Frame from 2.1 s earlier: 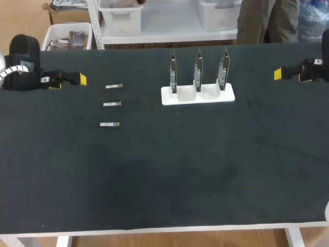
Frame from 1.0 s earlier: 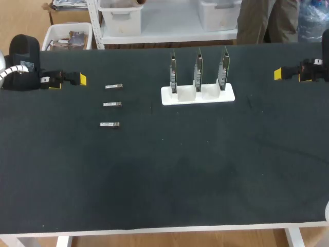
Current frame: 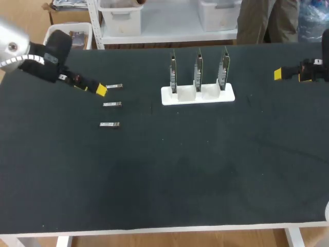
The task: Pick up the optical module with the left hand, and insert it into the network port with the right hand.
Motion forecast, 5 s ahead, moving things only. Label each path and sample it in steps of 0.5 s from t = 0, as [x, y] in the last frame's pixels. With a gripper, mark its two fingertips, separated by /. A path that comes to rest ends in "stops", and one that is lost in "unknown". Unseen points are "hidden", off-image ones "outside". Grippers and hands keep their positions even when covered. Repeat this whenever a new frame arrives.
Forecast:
robot's left gripper: [86, 87]/[103, 92] [89, 91]/[106, 96] [89, 91]/[106, 96] [100, 90]/[114, 99] [96, 103]/[109, 111] [95, 107]/[108, 115] [95, 108]/[108, 115] [93, 103]/[106, 113] [104, 111]/[114, 127] [97, 109]/[110, 124] [95, 110]/[108, 123]

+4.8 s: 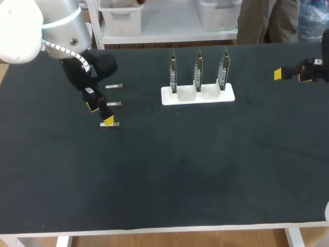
robot's left gripper: [95, 110]/[108, 123] [95, 110]/[108, 123] [86, 104]/[96, 124] [97, 107]/[105, 127] [102, 112]/[109, 131] [101, 112]/[108, 131] [113, 111]/[113, 132] [108, 113]/[109, 132] [105, 117]/[106, 136] stops

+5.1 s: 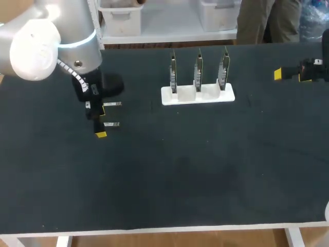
silver optical module: [109, 125] [109, 125] [109, 125] [109, 125] [109, 125] [109, 125] [109, 125] [109, 125] [110, 122] [110, 118] [111, 113]
robot's left gripper: [101, 115]/[103, 135] [104, 115]/[104, 135] [101, 120]/[102, 139] [100, 115]/[100, 135] [102, 113]/[101, 133] [101, 112]/[101, 132] [105, 115]/[104, 134] [100, 114]/[99, 133] [100, 114]/[99, 133] [102, 120]/[102, 128] [102, 122]/[102, 124]

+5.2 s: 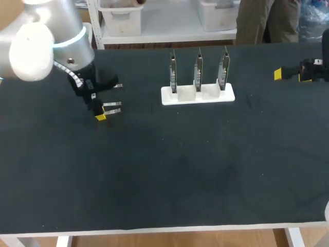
silver optical module: [111, 112] [111, 103] [112, 91] [113, 77] [114, 63] [112, 68] [121, 57] [131, 42] [140, 42] [145, 42] [145, 42]
robot's left gripper: [102, 116]/[102, 118] [105, 105]/[105, 108] [101, 106]/[101, 109] [103, 89]/[103, 93] [109, 69]/[109, 73] [109, 75]/[109, 79] [110, 68]/[110, 72] [132, 48]/[131, 52] [146, 49]/[145, 53] stops

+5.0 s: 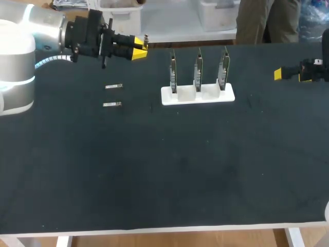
silver optical module: [145, 42] [158, 48] [174, 47] [182, 45] [185, 45] [183, 45] [183, 43] [184, 40] stops
robot's left gripper: [147, 48]/[146, 52] [157, 57]/[157, 61] [180, 55]/[179, 59] [184, 51]/[183, 55] [187, 52]/[187, 56] [185, 53]/[184, 57] [188, 49]/[187, 52] [187, 48]/[187, 52] [185, 49]/[184, 53] [187, 47]/[186, 50] [187, 46]/[186, 50]

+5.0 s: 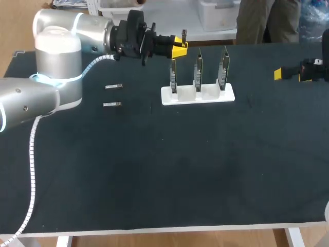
robot's right gripper: [277, 77]/[299, 78] [277, 77]/[299, 78] [277, 77]/[299, 78] [277, 77]/[299, 78] [267, 62]/[290, 58] [250, 46]/[272, 38] [227, 45]/[245, 35] [227, 43]/[243, 34] [208, 38]/[219, 24] [206, 31]/[212, 15] [207, 29]/[213, 14]

